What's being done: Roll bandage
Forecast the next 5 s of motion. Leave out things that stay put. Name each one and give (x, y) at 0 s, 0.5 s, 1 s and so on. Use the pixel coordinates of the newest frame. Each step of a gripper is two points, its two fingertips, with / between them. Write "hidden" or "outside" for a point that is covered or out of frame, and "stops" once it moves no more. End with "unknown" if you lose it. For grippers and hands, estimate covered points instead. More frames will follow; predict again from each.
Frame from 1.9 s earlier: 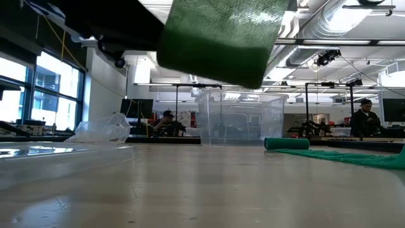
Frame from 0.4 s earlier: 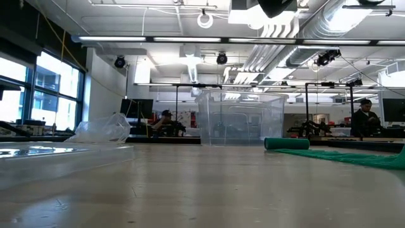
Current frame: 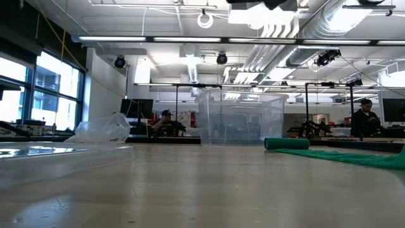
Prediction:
robot's right gripper: outside outside outside/(275, 3) outside outside outside outside outside outside outside outside

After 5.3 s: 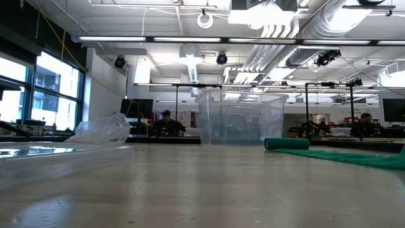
green bandage roll: hidden hidden hidden (206, 91) (201, 105) (236, 90) (252, 112) (257, 114) (261, 117) (261, 118) (253, 123)
clear plastic lid: (54, 160) (54, 160) (54, 160) (54, 160) (54, 160) (39, 158) (28, 156) (30, 156) stops
robot's left gripper: outside outside outside (202, 22)/(202, 22) (180, 91)/(180, 91) (217, 99)/(217, 99) (218, 116)/(218, 116) (231, 125)/(231, 125) (231, 133)/(231, 133) stops
robot's right gripper: outside outside outside outside (264, 97)/(247, 96) outside (251, 128)/(242, 119) (323, 120)/(290, 117) (264, 150)/(249, 139) (261, 125)/(254, 118) (246, 174)/(246, 168)

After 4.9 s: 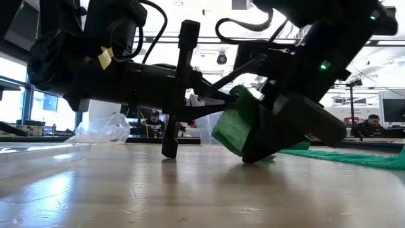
green bandage roll: (251, 123) (263, 125) (230, 137) (236, 123) (240, 96) (241, 18) (240, 2) (243, 11) (229, 112) (221, 130) (210, 133)
robot's left gripper: (230, 135)/(230, 135) (225, 140)/(225, 139) (202, 127)/(202, 127) (202, 138)/(202, 138) (216, 82)/(216, 81) outside outside outside (197, 109)/(197, 109) (186, 131)/(186, 131) (201, 87)/(201, 86)
robot's right gripper: (245, 174)/(244, 165) (288, 149)/(288, 149) outside outside (318, 74)/(305, 79) (282, 53)/(266, 66) outside (265, 13)/(265, 13) (247, 117)/(247, 117) (293, 193)/(274, 190) (304, 149)/(277, 141)

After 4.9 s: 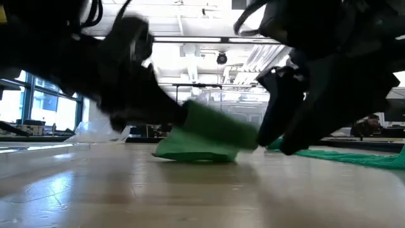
green bandage roll: (210, 132) (212, 137) (214, 142) (211, 139) (209, 138) (218, 128) (217, 136) (214, 148) (223, 151) stops
robot's left gripper: (191, 120)/(191, 120) (181, 142)/(182, 142) (182, 150)/(182, 150) (173, 155)/(173, 155) (171, 151)/(171, 151) (174, 142)/(174, 142) (175, 140)/(175, 140) (161, 163)/(161, 163) (158, 178)/(154, 172) (159, 134)/(151, 125) (203, 150)/(204, 152)
robot's right gripper: (286, 154)/(263, 146) (308, 86)/(277, 91) (224, 165)/(214, 154) (226, 178)/(225, 178) (197, 82)/(197, 82) (202, 100)/(202, 100) (206, 103)/(206, 103) (194, 151)/(194, 151) (204, 160)/(204, 160) stops

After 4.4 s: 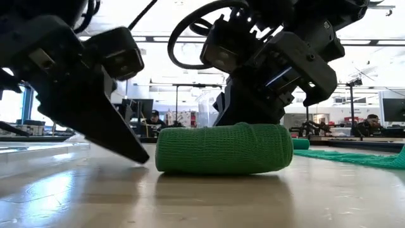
green bandage roll: (223, 149) (224, 150) (225, 150) (225, 150) (225, 151) (233, 150) (238, 149) (243, 150) (244, 149) stops
robot's left gripper: (146, 161)/(138, 155) (202, 142)/(202, 144) (192, 161)/(191, 166) (191, 163)/(190, 168) (194, 155)/(193, 163) (199, 164)/(203, 165) (207, 170)/(210, 165) (206, 169)/(208, 165) (214, 141)/(215, 139) (218, 108)/(218, 88) (152, 91)/(161, 88)
robot's right gripper: (201, 157)/(201, 157) (200, 156)/(200, 156) (224, 147)/(221, 147) (255, 63)/(233, 83) (259, 178)/(237, 179) (244, 173)/(239, 167) (247, 163)/(239, 152) (270, 122)/(238, 110) (280, 69)/(248, 74) (295, 87)/(264, 88) (305, 89)/(279, 86)

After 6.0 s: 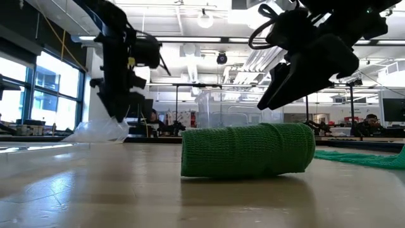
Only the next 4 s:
clear plastic bag: (101, 130) (121, 122) (159, 58) (177, 32) (207, 61) (214, 91) (210, 93) (202, 105) (184, 130)
robot's left gripper: (114, 116)/(119, 120) (133, 107)/(133, 107) (156, 1)/(156, 1) outside (131, 59)/(129, 56) (161, 34)/(158, 29) (136, 122)/(133, 123) (127, 99)/(127, 99) (143, 76)/(143, 76)
robot's right gripper: (269, 107)/(259, 107) (292, 81)/(275, 93) (255, 53)/(244, 68) outside (238, 19)/(238, 19) (201, 46)/(201, 46) (218, 33)/(212, 43) (195, 28)/(190, 45) (243, 113)/(226, 106)

